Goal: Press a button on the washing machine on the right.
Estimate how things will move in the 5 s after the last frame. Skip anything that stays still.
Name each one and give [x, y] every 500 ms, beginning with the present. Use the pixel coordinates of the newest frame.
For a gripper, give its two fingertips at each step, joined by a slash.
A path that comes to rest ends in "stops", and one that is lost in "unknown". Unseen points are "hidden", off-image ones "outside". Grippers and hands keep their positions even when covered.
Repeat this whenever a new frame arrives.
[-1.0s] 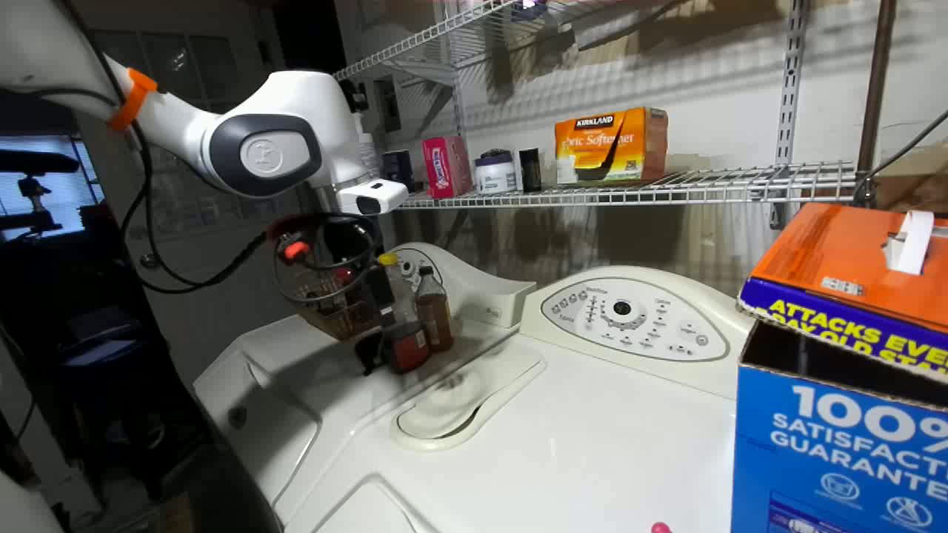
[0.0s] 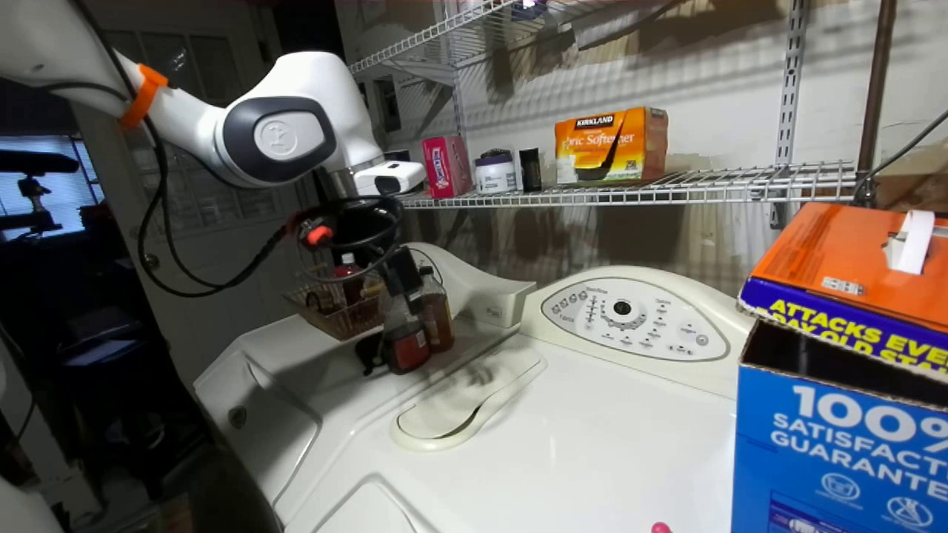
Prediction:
gripper: [418, 311]/[399, 295] [512, 288]/[476, 279] [576, 296]/[554, 291] [592, 301]/[592, 301] [595, 303]/[594, 303] [592, 308]/[592, 308] [603, 316]/[603, 316] [614, 318]/[614, 318] [624, 321]/[624, 321] [633, 323]/[632, 323] [639, 324]/[638, 324]

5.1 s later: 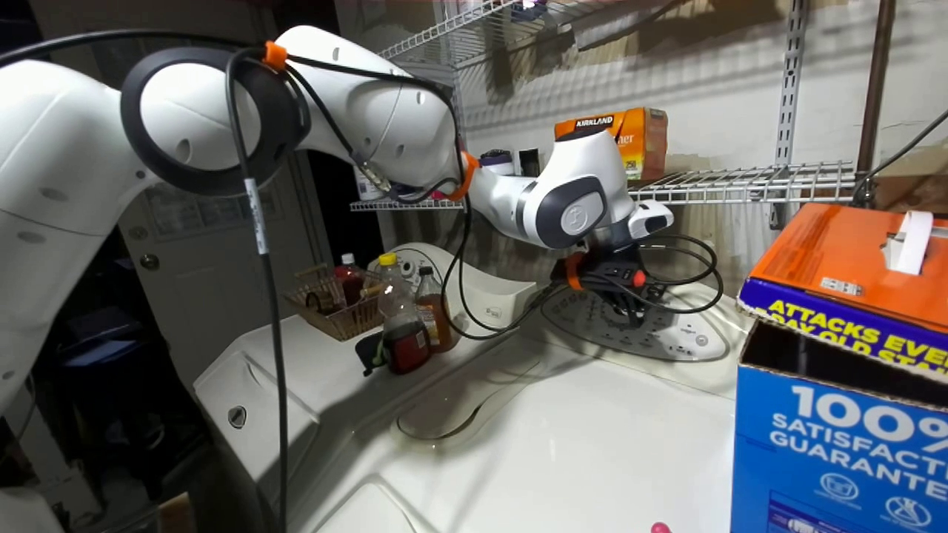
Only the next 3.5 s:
gripper: [639, 325]/[639, 324] [642, 326]/[642, 326] [643, 326]/[642, 326] [642, 326]/[642, 326] [636, 329]/[633, 328] [617, 333]/[591, 325] [573, 310]/[532, 297] [535, 295]/[493, 284]

